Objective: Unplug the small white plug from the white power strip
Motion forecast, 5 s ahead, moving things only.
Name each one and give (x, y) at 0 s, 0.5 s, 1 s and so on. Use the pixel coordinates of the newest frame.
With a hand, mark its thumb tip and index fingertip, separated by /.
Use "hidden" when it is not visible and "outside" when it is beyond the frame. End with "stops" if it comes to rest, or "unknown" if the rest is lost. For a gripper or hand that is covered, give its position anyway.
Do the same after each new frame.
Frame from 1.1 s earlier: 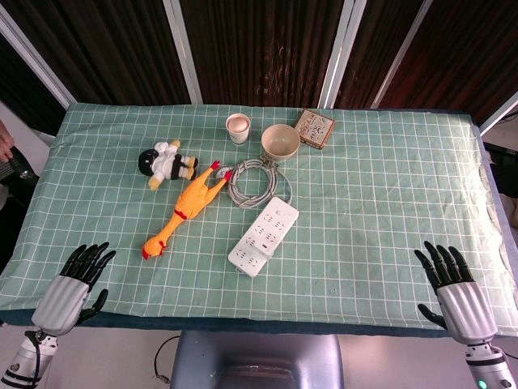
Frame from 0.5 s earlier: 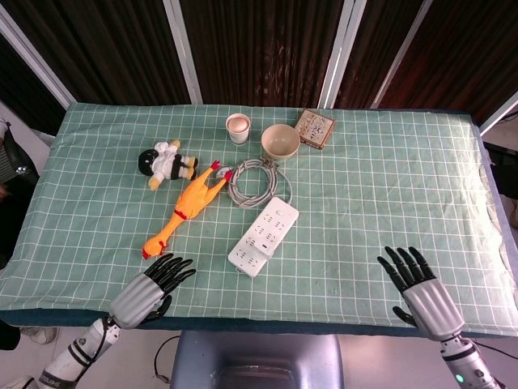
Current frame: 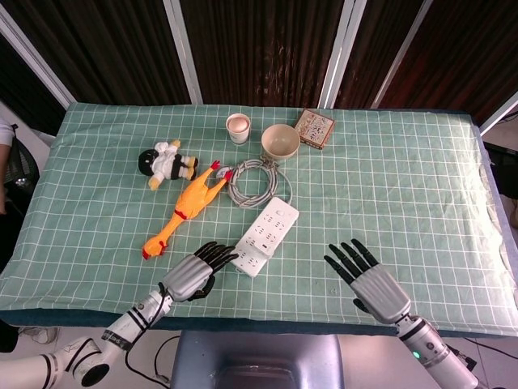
left robot hand: (213, 276)/(238, 256) (224, 270)/(247, 251) (229, 272)/(252, 254) (231, 276)/(253, 258) (232, 277)/(254, 259) (233, 278)/(255, 260) stops
right robot hand: (355, 301)/(325, 257) (333, 294)/(300, 252) (319, 289)/(284, 250) (293, 267)/(266, 237) (276, 261)/(253, 236) (271, 259)/(251, 241) (270, 259)/(253, 243) stops

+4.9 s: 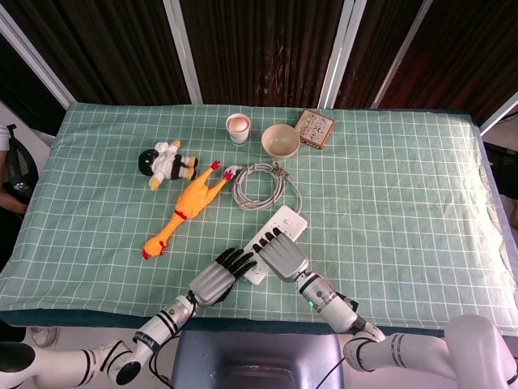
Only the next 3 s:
left robot hand: (234, 281)/(257, 263) (234, 281)/(257, 263) (234, 281)/(257, 263) (228, 272)/(253, 250) (210, 271)/(233, 247) (179, 274)/(198, 244) (140, 279)/(154, 243)
right robot hand: (270, 260)/(253, 246) (271, 260)/(254, 246) (274, 261)/(256, 247) (297, 254)/(281, 240) (350, 263)/(339, 249) (361, 275)/(343, 236) (384, 280)/(366, 228)

